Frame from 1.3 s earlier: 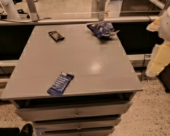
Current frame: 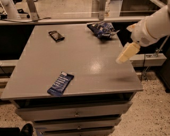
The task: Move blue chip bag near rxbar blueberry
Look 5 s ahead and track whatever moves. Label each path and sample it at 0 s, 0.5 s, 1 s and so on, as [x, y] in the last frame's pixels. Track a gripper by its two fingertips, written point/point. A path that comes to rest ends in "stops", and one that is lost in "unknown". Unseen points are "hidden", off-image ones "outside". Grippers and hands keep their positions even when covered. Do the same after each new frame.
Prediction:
blue chip bag: [103, 30] [103, 30] [102, 30] [102, 30] [102, 30] [99, 30] [97, 31] [94, 32] [87, 36] [80, 42] [76, 49]
robot gripper with yellow fingers: [118, 62]/[127, 28] [106, 50]/[116, 22] [101, 44]/[111, 21] [100, 40]/[110, 22] [100, 37]/[108, 23] [101, 33]/[106, 26] [101, 31]/[104, 26] [100, 30]/[102, 26] [94, 32]/[96, 28] [89, 39]/[90, 35] [85, 45]/[86, 42]

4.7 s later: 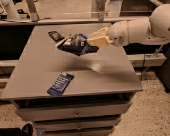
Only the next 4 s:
blue chip bag: [78, 45] [74, 52] [70, 58] [67, 61] [66, 62] [68, 62] stops
robot gripper with yellow fingers: [87, 41]/[88, 37] [84, 47]/[85, 44] [80, 53]/[81, 50] [76, 56]/[77, 53] [75, 57]/[76, 54] [74, 62]/[78, 52] [75, 69]/[85, 45] [83, 69]/[93, 40] [104, 64]/[108, 33]

